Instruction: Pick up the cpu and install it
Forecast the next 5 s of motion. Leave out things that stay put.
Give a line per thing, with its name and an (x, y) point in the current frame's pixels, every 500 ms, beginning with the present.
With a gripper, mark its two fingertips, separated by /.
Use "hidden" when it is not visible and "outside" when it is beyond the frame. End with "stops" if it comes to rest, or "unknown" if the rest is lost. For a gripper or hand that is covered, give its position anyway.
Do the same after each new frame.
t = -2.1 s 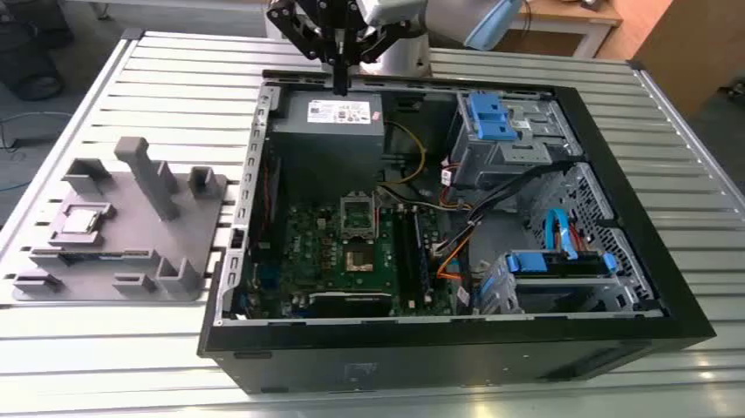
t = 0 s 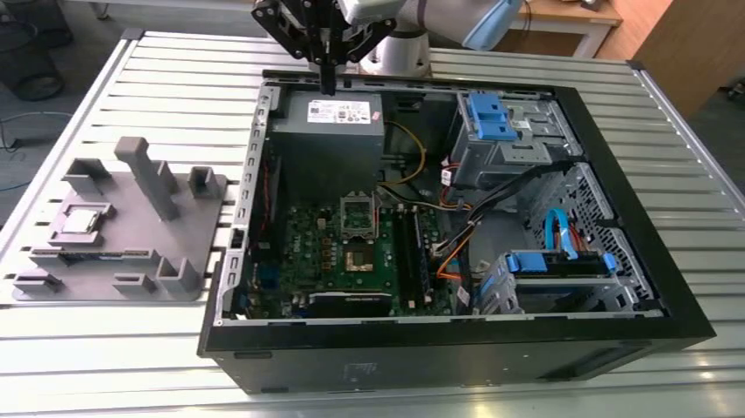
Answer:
gripper: (330, 102)/(329, 102) (324, 103)/(324, 103) (321, 103)/(321, 103) (321, 103)/(320, 103) (318, 103)/(318, 103) (316, 103)/(316, 103) stops

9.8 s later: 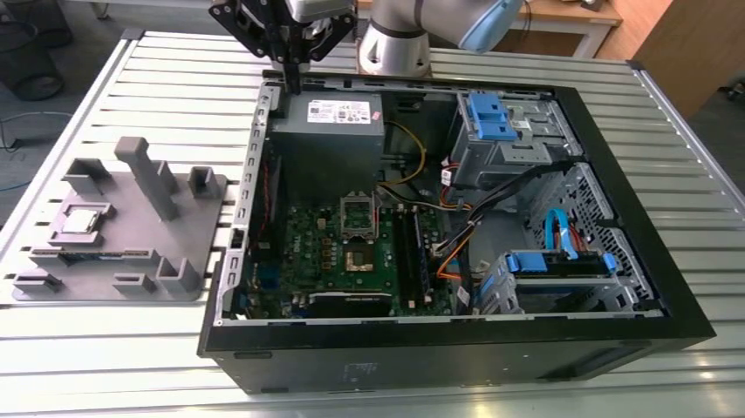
gripper: (297, 103)/(296, 103) (294, 103)/(293, 103) (292, 103)/(291, 103) (291, 103)/(291, 103) (287, 103)/(286, 103) (279, 103)/(278, 103) (269, 104)/(268, 104) (259, 104)/(259, 104) (246, 105)/(246, 105) (217, 105)/(216, 105) (203, 106)/(203, 106)

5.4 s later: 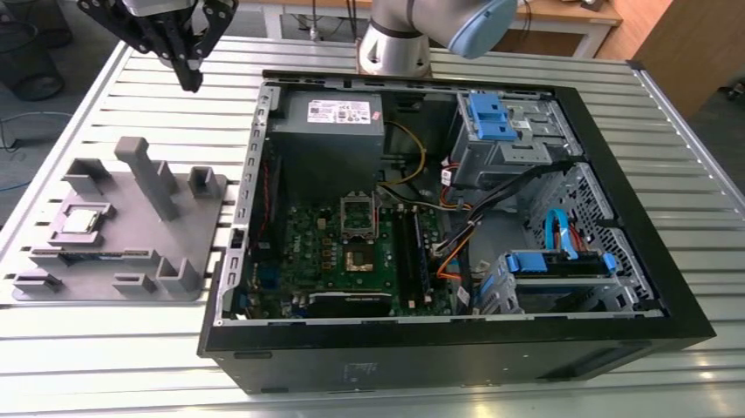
gripper: (195, 106)/(195, 106) (195, 106)/(194, 106) (195, 106)/(194, 106) (192, 106)/(192, 106) (186, 106)/(186, 106) (180, 106)/(179, 106) (174, 106)/(173, 106) (168, 106)/(167, 106) (162, 107)/(162, 106) (157, 107)/(156, 107) (152, 107)/(152, 107)

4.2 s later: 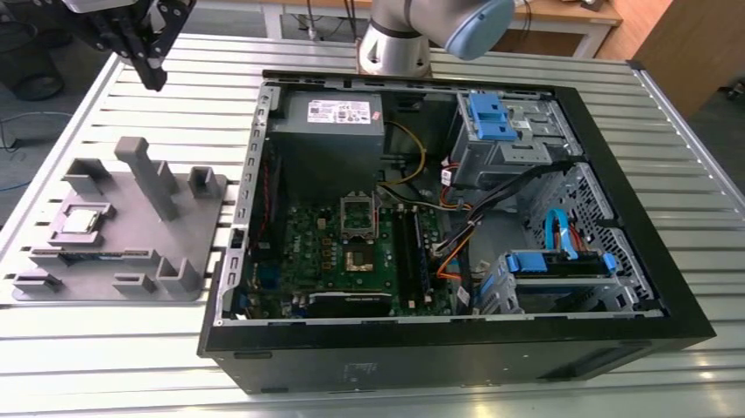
gripper: (160, 107)/(160, 107) (155, 107)/(155, 107) (150, 107)/(150, 107) (144, 107)/(143, 107) (137, 107)/(137, 107) (131, 107)/(130, 107) (125, 107)/(125, 107) (119, 107)/(119, 107) (113, 108)/(112, 108) (104, 108)/(103, 108) (94, 108)/(94, 108)

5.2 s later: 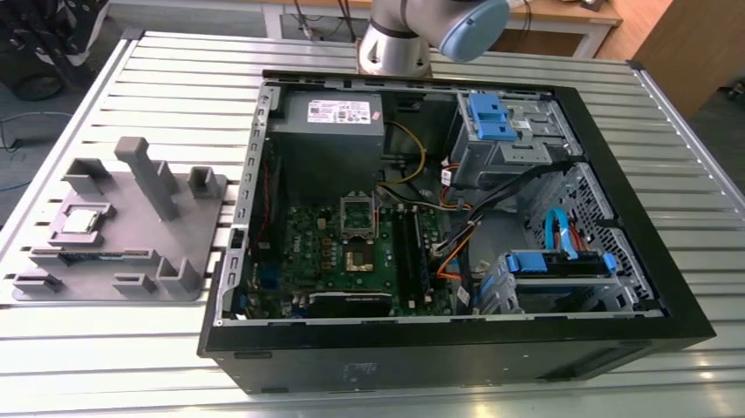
gripper: (90, 108)/(89, 108) (78, 109)/(77, 109) (66, 109)/(65, 109) (57, 110)/(56, 110) (51, 110)/(50, 110) (51, 110)/(50, 110) (50, 114)/(50, 114) (50, 123)/(50, 123) (48, 132)/(47, 132) (47, 141)/(46, 141) (42, 146)/(42, 146)

